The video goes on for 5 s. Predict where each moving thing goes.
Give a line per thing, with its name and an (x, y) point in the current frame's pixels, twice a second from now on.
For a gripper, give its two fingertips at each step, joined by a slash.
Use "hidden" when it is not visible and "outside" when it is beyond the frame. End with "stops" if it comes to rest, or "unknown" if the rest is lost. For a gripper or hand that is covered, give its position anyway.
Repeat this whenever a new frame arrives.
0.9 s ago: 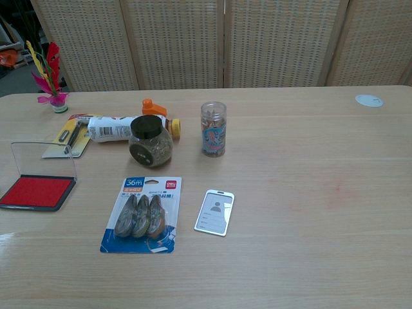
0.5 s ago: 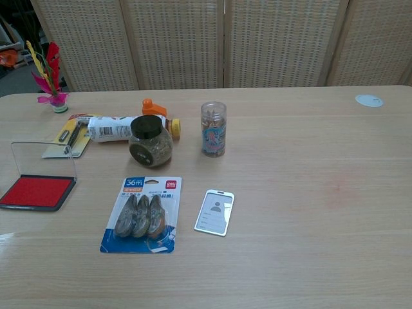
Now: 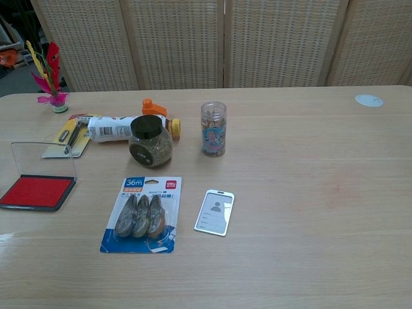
white stamp with red base: hidden hidden hidden hidden hidden hidden hidden hidden (5, 172) (13, 182) (17, 183)
robot gripper: outside outside outside outside outside outside outside outside outside (6, 171)/(2, 178) (14, 174)/(9, 181)

